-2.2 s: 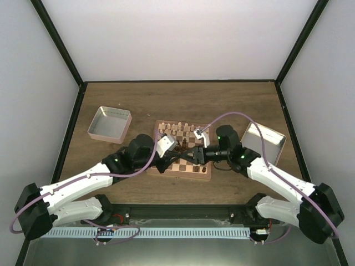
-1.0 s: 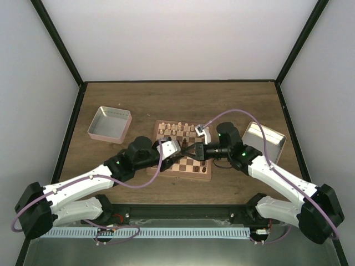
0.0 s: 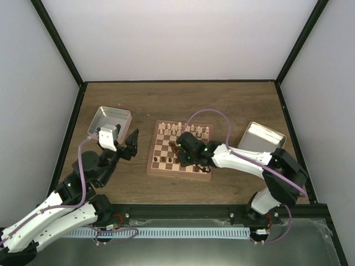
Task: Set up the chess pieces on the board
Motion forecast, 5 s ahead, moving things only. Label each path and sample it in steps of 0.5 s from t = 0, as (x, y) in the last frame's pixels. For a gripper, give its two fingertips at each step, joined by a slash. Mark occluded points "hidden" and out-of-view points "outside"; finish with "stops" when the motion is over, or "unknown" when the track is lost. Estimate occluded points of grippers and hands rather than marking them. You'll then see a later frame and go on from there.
left gripper: (138, 129)/(133, 136) (141, 130)/(137, 137) (142, 130)/(138, 137) (145, 129)/(140, 136) stops
right gripper: (181, 158)/(185, 158) (182, 161)/(185, 161) (181, 159)/(185, 159) (177, 152)/(182, 152) (176, 149)/(181, 149) (177, 150)/(181, 150) (180, 152)/(183, 152) (184, 155)/(187, 155) (188, 158)/(192, 158) (189, 161)/(192, 161) (188, 161)/(192, 161)

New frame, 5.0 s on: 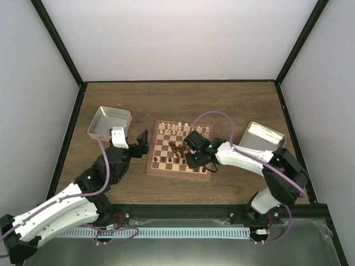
left gripper: (147, 130)/(142, 136) (148, 130)/(143, 136) (149, 131)/(144, 137) (145, 130)/(141, 136) (144, 131)/(139, 137) (145, 134)/(140, 140) (154, 141)/(149, 145) (163, 145)/(159, 148) (169, 146)/(165, 148) stops
right gripper: (188, 161)/(192, 161) (185, 148)/(188, 151) (176, 146)/(179, 152) (169, 148)/(173, 153) (168, 149)/(172, 153) (168, 148)/(172, 151) (166, 143)/(169, 146) (164, 136)/(167, 140) (165, 132)/(167, 137) stops

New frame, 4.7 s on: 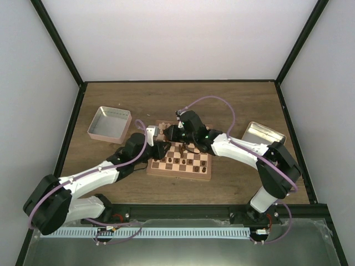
slim dark chess piece: hidden hidden hidden (175, 140) (175, 141) (171, 138) stops
left gripper: (171, 144)/(168, 146) (170, 144)/(167, 147) (169, 146)/(166, 148) (164, 146)/(162, 149) (162, 141)/(160, 147) (167, 142)/(165, 143) (171, 141)/(168, 139) stops
right gripper: (164, 132)/(166, 137) (165, 133)/(168, 138) (170, 133)/(172, 138) (173, 132)/(175, 138) (172, 133)/(174, 138) (168, 131)/(170, 135) (165, 131)/(167, 134) (165, 130)/(167, 134) (167, 130)/(169, 134) stops

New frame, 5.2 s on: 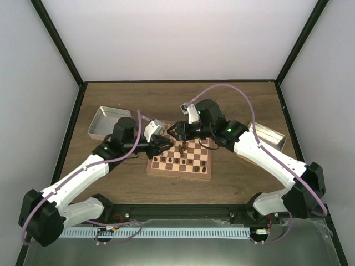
slim dark chess piece: (171, 138) (176, 141) (180, 148) (183, 158) (182, 165) (180, 165) hidden hidden hidden hidden hidden
left gripper: (174, 144)/(170, 141) (173, 145)/(167, 139) (151, 130)/(139, 125) (145, 130)/(133, 129) (144, 130)/(132, 130) (145, 130)/(132, 130) (144, 130)/(132, 130) (143, 130)/(129, 131) stops
right gripper: (167, 131)/(169, 134) (173, 134)/(175, 136) (177, 140)/(179, 143) (181, 154)/(184, 156) (180, 161)/(183, 162) (178, 161)/(182, 163) (177, 161)/(181, 163) (178, 162)/(182, 163) (180, 165)/(184, 165) stops

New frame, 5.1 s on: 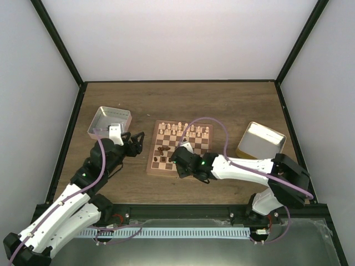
tall dark chess piece: (184, 144) hidden hidden hidden hidden hidden (175, 137) (170, 134) (168, 134) stops
left gripper: (144, 132)/(130, 133) (145, 133)/(131, 134) (151, 130)/(139, 131) (154, 129)/(142, 131) (156, 130)/(144, 131) (158, 132)/(148, 134) (164, 137)/(158, 138) (170, 139)/(166, 138) (172, 139)/(167, 137) stops
right gripper: (179, 165)/(185, 165) (179, 159)/(185, 159) (181, 144)/(186, 145) (181, 145)/(187, 145) (181, 145)/(185, 146) (178, 141)/(181, 143) (172, 131)/(174, 135) (167, 128)/(170, 131) stops

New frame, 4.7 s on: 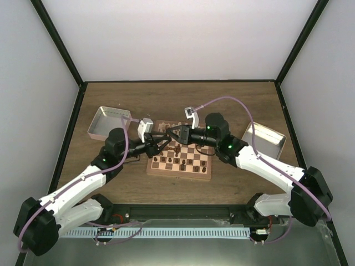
left gripper: (171, 139)/(166, 135) (174, 140)/(168, 136) (172, 143)/(167, 140) (171, 144)/(167, 142) (166, 140)/(162, 139) (155, 129)/(149, 132) (149, 121)/(141, 127) stops
right gripper: (166, 130)/(168, 133) (166, 130)/(168, 133) (164, 127)/(166, 130) (164, 134)/(167, 137) (165, 139)/(168, 142) (169, 146)/(172, 149) (172, 156)/(175, 158) (173, 163)/(177, 164) (173, 165)/(177, 166) (173, 166)/(179, 166) (170, 159)/(177, 159)

